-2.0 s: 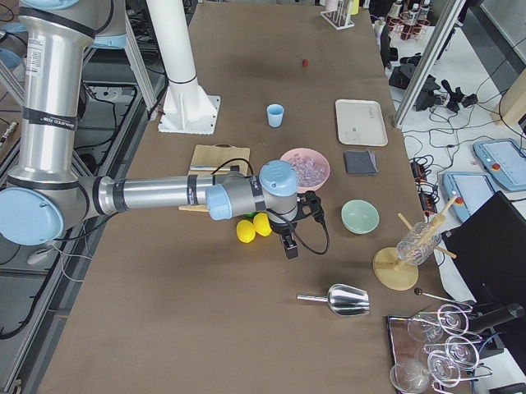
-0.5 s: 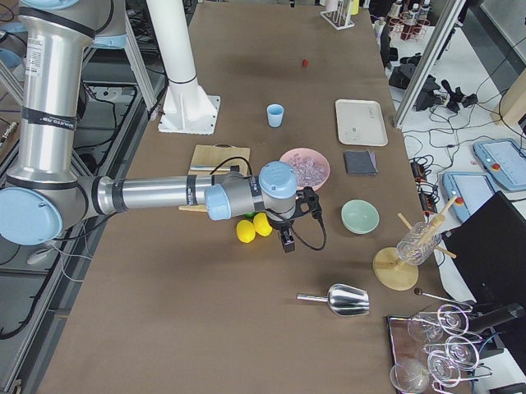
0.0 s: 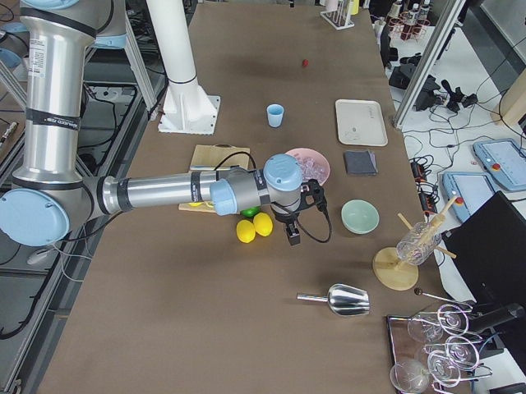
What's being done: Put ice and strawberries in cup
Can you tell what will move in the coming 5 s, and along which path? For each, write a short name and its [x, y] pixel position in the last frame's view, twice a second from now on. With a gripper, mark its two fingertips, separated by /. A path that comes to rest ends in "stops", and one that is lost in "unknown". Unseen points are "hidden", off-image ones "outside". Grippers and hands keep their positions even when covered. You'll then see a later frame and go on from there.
clear ice cube: hidden hidden [297, 175] [297, 175] [297, 175] [297, 175] [297, 175] [297, 175] [297, 168] [296, 152] [291, 130]
robot's right gripper: [283, 213]/[292, 239] [307, 177]/[315, 199] [305, 151]/[314, 167] [296, 156]/[303, 170] [295, 163]/[302, 175] [294, 166]/[300, 177] [294, 167]/[299, 177] [293, 167]/[297, 177] [293, 171]/[296, 176] [297, 156]/[299, 161] [290, 123]/[291, 127]

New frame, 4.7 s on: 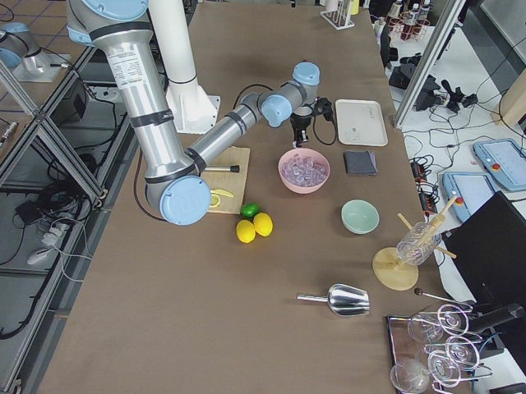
clear ice cube: [296, 145] [287, 118] [280, 112] [273, 108] hidden hidden hidden hidden hidden hidden hidden
robot's right gripper: [296, 141]/[298, 146] [286, 112]/[287, 116] [279, 104]/[279, 108] [273, 103]/[273, 107] [276, 103]/[276, 110] [278, 94]/[280, 109] [289, 97]/[291, 113] [298, 117]/[306, 129] [295, 146]/[306, 154] [287, 166]/[298, 175] [287, 171]/[298, 180]

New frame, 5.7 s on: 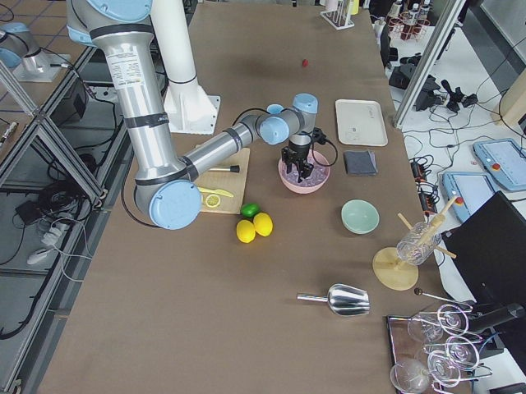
clear ice cube: [293, 179] [293, 179] [293, 179] [292, 169] [289, 137] [283, 115] [275, 111] hidden hidden hidden hidden
robot's right gripper: [288, 174]/[299, 182] [289, 176]/[297, 184] [291, 179]/[295, 183] [294, 173]/[298, 176] [297, 138]/[300, 141] [282, 109]/[284, 113] [272, 107]/[273, 110] [272, 107]/[273, 111] [274, 101]/[277, 112] [287, 114]/[290, 123] [289, 137]/[293, 146]

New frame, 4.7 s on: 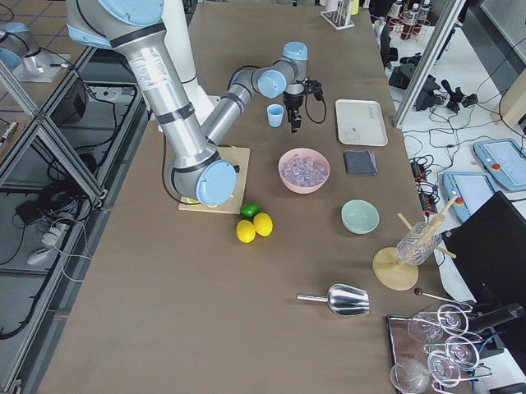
robot's right gripper: [290, 122]/[293, 132] [289, 149]/[293, 158] [289, 165]/[294, 173] [286, 175]/[292, 182] [283, 174]/[289, 181] [284, 177]/[289, 182] [289, 180]/[290, 180] [290, 177]/[292, 179] [292, 171]/[297, 177] [299, 160]/[302, 168] [298, 161]/[302, 169]

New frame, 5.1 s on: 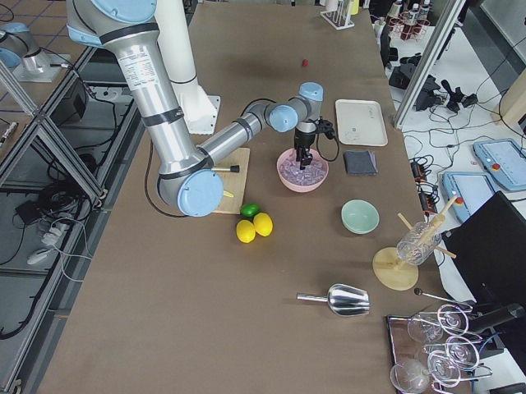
clear ice cube: [297, 170] [297, 170] [297, 170] [296, 167] [294, 158] [290, 124] [285, 118] [279, 115] [275, 113] hidden hidden
robot's left gripper: outside/[291, 4] outside/[291, 4] outside/[291, 4] outside/[291, 4] outside/[289, 4] outside/[289, 4] outside/[290, 4] outside/[291, 5] [294, 2]/[293, 9] [294, 34]/[294, 41] [304, 54]/[303, 61]
robot's right gripper: [297, 162]/[301, 169] [295, 164]/[298, 172] [293, 165]/[297, 172] [294, 167]/[296, 171] [294, 156]/[296, 161] [290, 114]/[290, 119] [282, 104]/[281, 109] [276, 105]/[275, 109] [278, 101]/[276, 113] [288, 101]/[286, 117] [297, 116]/[297, 134]

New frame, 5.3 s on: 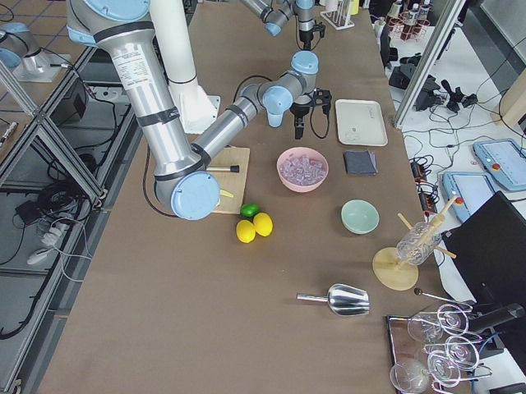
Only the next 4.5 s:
red strawberry: hidden hidden hidden hidden [284, 67] [278, 79] [270, 98] [271, 105] hidden hidden
robot's left gripper: [306, 56]/[304, 63] [305, 58]/[304, 64] [304, 61]/[304, 63] [304, 57]/[304, 59] [292, 57]/[293, 59] [269, 81]/[270, 84] [268, 98]/[269, 101] [271, 103]/[272, 106] [273, 96]/[276, 103] [290, 59]/[289, 69]
robot's right gripper: [297, 119]/[297, 138] [296, 121]/[297, 139] [296, 122]/[297, 140] [298, 122]/[298, 140] [300, 140]/[302, 159] [295, 178]/[301, 200] [288, 196]/[295, 219] [287, 198]/[293, 221] [287, 199]/[293, 222] [288, 207]/[296, 230]

